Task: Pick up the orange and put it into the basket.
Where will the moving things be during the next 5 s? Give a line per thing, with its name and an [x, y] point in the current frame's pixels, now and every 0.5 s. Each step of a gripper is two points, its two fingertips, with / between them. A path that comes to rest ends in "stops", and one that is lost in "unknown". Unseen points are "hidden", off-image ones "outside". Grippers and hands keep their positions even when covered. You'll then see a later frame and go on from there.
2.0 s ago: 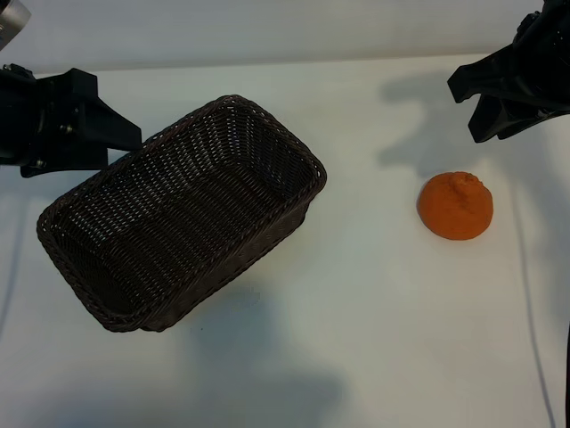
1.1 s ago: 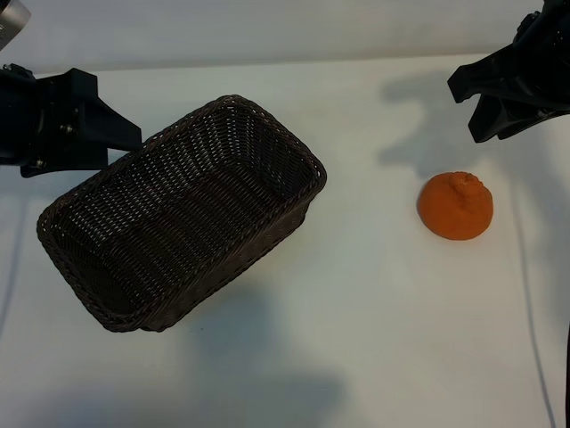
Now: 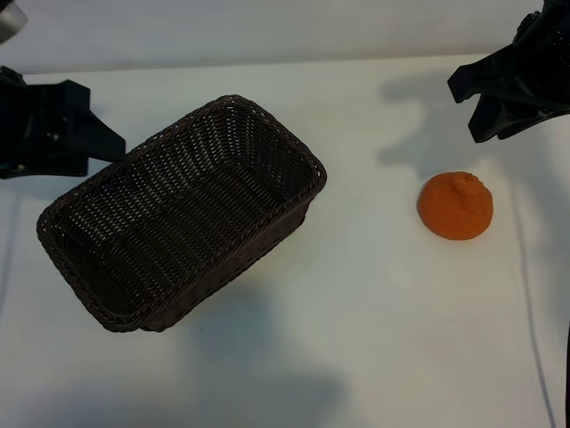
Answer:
dark brown wicker basket: [182, 213] [182, 213] [182, 213] [182, 213] [182, 213] [182, 213] [182, 213] [188, 214] [192, 197] [193, 179] [190, 192]
robot's left gripper: [86, 165]/[121, 151] [1, 184]/[48, 165] outside/[16, 177] outside/[23, 185] [4, 248]/[47, 223] [37, 267]/[75, 240] [55, 287]/[91, 261] [89, 273]/[98, 265] [87, 266]/[97, 258] [72, 204]/[83, 198] [70, 206]/[81, 199]

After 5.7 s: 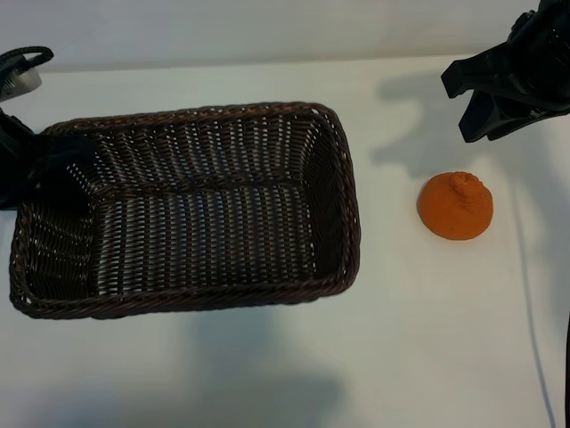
dark brown wicker basket: [186, 210] [210, 198] [233, 185] [286, 167] [276, 174] [280, 176] [284, 179] [286, 173] [285, 173] [283, 178] [282, 180]
robot's left gripper: [70, 212]/[81, 209] [79, 211]/[90, 208] [119, 197]/[130, 193] [176, 175]/[187, 172] [161, 171]/[172, 169] [171, 174]/[182, 172] [180, 176]/[190, 174] [184, 173]/[194, 171] [184, 172]/[194, 169] [181, 178]/[191, 176] [181, 178]/[191, 176]

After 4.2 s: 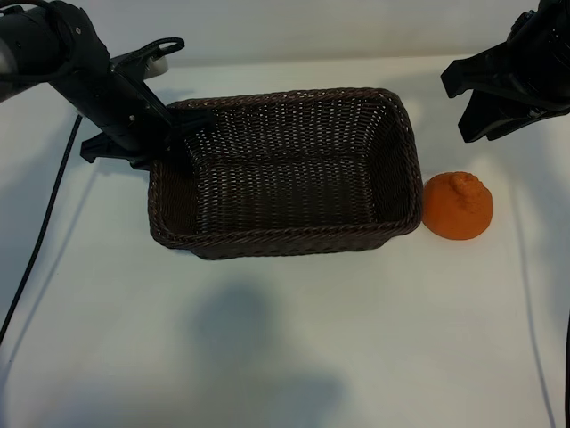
dark brown wicker basket: [285, 174] [282, 180] [282, 179] [280, 181] [284, 186] [288, 189] stops
robot's left gripper: [183, 174]/[193, 171] [181, 178]/[191, 176] [181, 178]/[191, 176] [179, 178]/[190, 176] [178, 182]/[189, 180] [187, 191]/[197, 188] [182, 192]/[206, 186] [174, 193]/[210, 183] [165, 191]/[203, 181] [135, 183]/[177, 175] [111, 155]/[156, 148]

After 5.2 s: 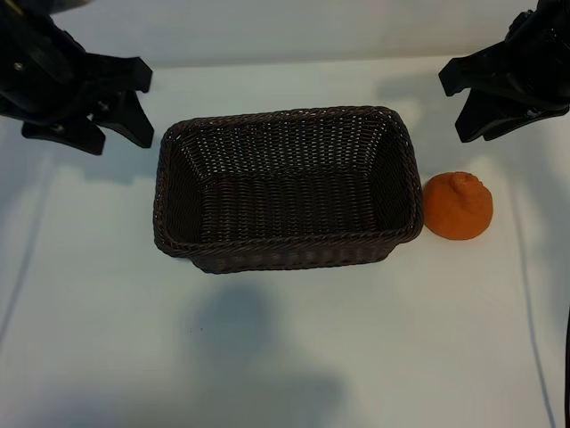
robot's left gripper: [104, 145]/[150, 138] [123, 143]/[167, 136] [145, 191]/[185, 185] [146, 190]/[185, 185] [146, 191]/[185, 187] [147, 188]/[185, 185] [147, 188]/[185, 185] [147, 184]/[186, 180] stops
robot's right gripper: [462, 133]/[482, 132] [462, 133]/[481, 132] [462, 133]/[481, 132] [461, 133]/[481, 132] [461, 131]/[480, 130] [460, 129]/[479, 128] [470, 120]/[491, 117] [465, 126]/[508, 118] [484, 125]/[529, 113] [486, 129]/[532, 118] [475, 147]/[518, 137]

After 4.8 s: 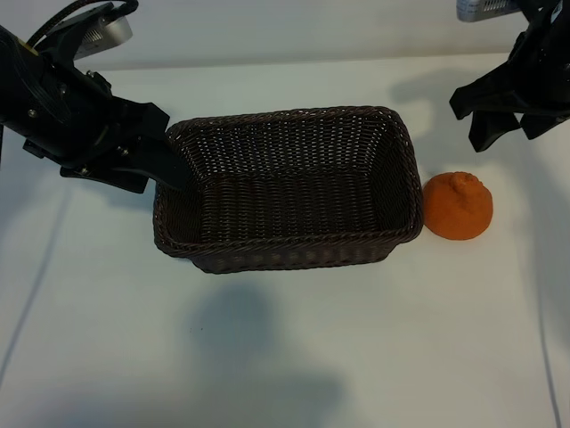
orange: [455, 206] [455, 206] [455, 206] [455, 206] [455, 206] [455, 206] [455, 206] [456, 206] [465, 194] [484, 167] [503, 140]
robot's right gripper: [478, 144]/[522, 134] [476, 148]/[520, 138] [471, 163]/[513, 153] [465, 177]/[506, 167] [460, 177]/[497, 168] [458, 175]/[495, 166] [452, 199]/[488, 190] [451, 203]/[484, 195] [472, 196]/[478, 195] [496, 153]/[502, 151] [523, 113]/[531, 111]

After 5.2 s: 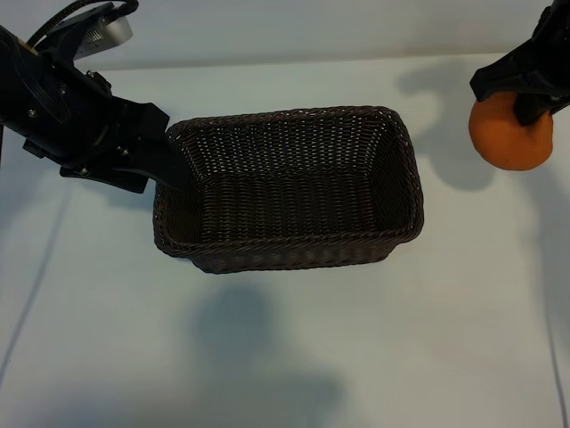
orange: [510, 129] [485, 133] [397, 133] [317, 145] [309, 165] [309, 174] [310, 181] [307, 179] [311, 180] [317, 188] [321, 194]
robot's right gripper: [523, 117]/[530, 115] [499, 122]/[506, 120] [408, 122]/[414, 120] [322, 133]/[328, 131] [311, 158]/[316, 156] [314, 153]/[320, 151] [313, 177]/[318, 175] [308, 174]/[313, 171] [314, 178]/[319, 175] [316, 180]/[322, 177] [306, 195]/[342, 176]

